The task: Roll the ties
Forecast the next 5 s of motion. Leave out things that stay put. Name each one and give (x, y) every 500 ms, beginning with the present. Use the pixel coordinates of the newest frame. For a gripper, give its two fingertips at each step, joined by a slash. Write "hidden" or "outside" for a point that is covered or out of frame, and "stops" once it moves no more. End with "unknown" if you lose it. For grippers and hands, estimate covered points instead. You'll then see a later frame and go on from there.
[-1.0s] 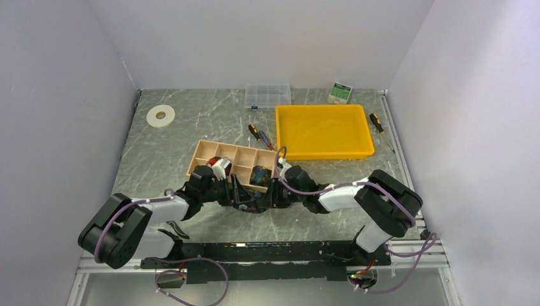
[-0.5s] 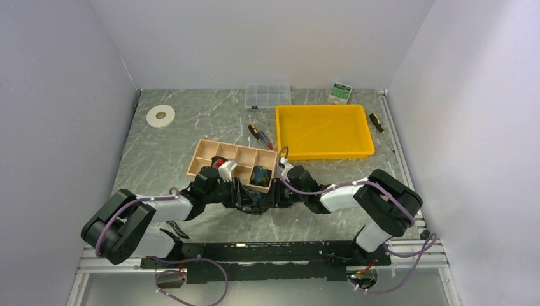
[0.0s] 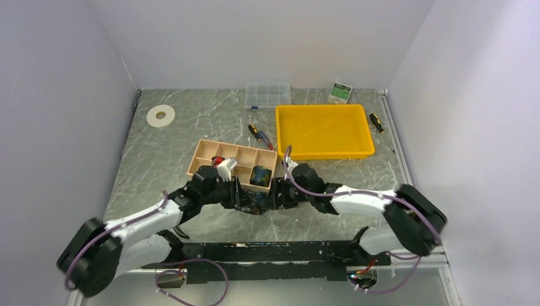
dark blue patterned rolled tie: (254, 202) (250, 164) (248, 135) (254, 145) (253, 147) (251, 155) (251, 156) (247, 157) (243, 157) stops
robot's left gripper: (251, 202)/(254, 202) (233, 152)/(238, 152) (249, 135)/(251, 135) (250, 147)/(253, 146) (248, 149)/(252, 149) (247, 157)/(250, 156) (246, 157)/(250, 157) (245, 157)/(249, 157) (239, 157)/(243, 158) stops
robot's right gripper: (262, 205)/(274, 204) (283, 175)/(298, 176) (287, 171)/(301, 174) (292, 173)/(307, 176) (294, 174)/(308, 177) stops

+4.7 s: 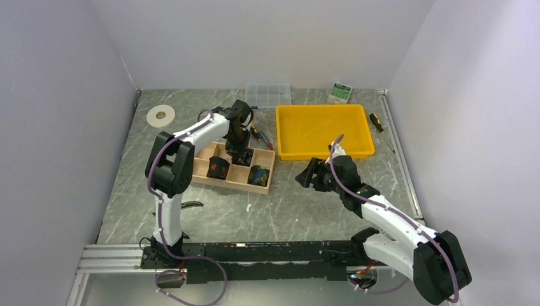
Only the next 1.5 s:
robot's left gripper: (238, 159)/(243, 160) (236, 156)/(251, 159) (235, 144)/(256, 149) (189, 142)/(215, 140)
robot's right gripper: (297, 177)/(311, 180) (297, 177)/(311, 180) (298, 179)/(313, 181) (314, 159)/(334, 166)

